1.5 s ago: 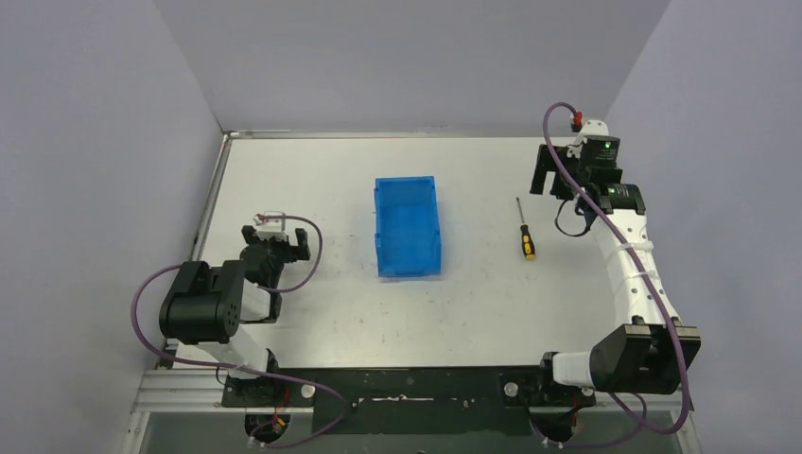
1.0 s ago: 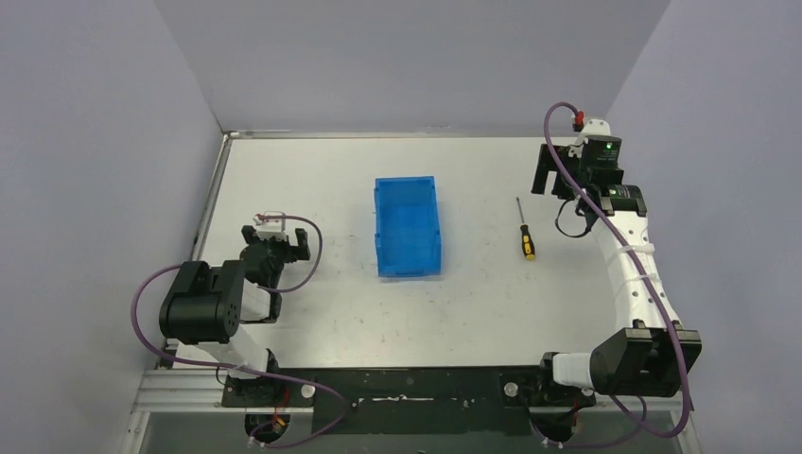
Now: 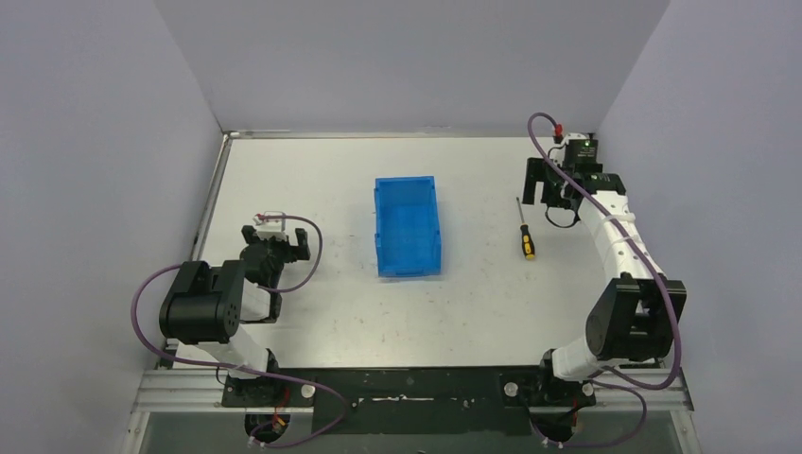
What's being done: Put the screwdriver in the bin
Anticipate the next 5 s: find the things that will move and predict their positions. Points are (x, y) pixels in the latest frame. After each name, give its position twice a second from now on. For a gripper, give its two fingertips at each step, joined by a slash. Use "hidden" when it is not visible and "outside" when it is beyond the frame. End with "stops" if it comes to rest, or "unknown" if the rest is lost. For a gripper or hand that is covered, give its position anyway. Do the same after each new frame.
yellow and black screwdriver: (525, 229) (525, 229) (525, 229) (525, 229) (525, 229) (526, 231) (526, 219) (536, 188) (536, 180) (505, 182) (460, 187)
right gripper: (528, 203)/(568, 206) (520, 222)/(558, 224) (513, 240)/(549, 242) (519, 240)/(542, 241) (522, 240)/(537, 241) (524, 242)/(535, 242) (524, 231)/(536, 230) (533, 200)/(546, 199) (534, 192)/(546, 192) (503, 195)/(515, 195) (456, 200)/(468, 200)

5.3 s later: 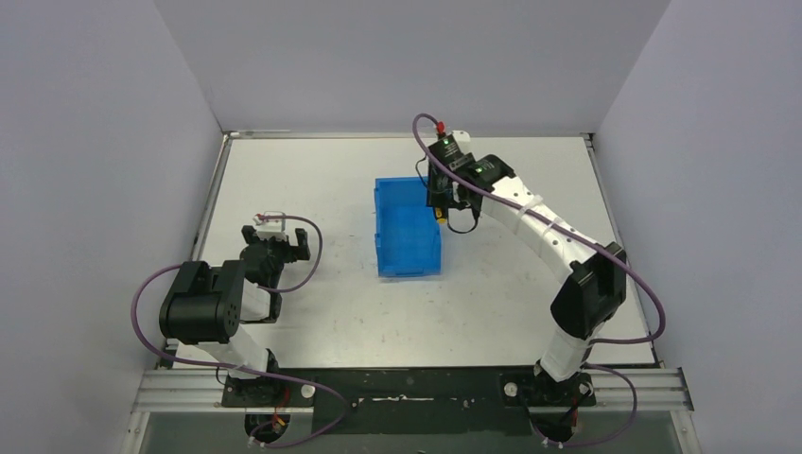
yellow and black screwdriver: (437, 194) (415, 208) (409, 227) (405, 232) stops
right gripper: (432, 207)/(445, 207) (411, 222)/(424, 222) (405, 240)/(417, 240) (401, 246)/(414, 246) (396, 248)/(417, 248) (392, 248)/(421, 249) (389, 233)/(420, 235) (387, 213)/(420, 215) (419, 193)/(455, 196) (477, 183)/(516, 187) (526, 186)/(568, 190)

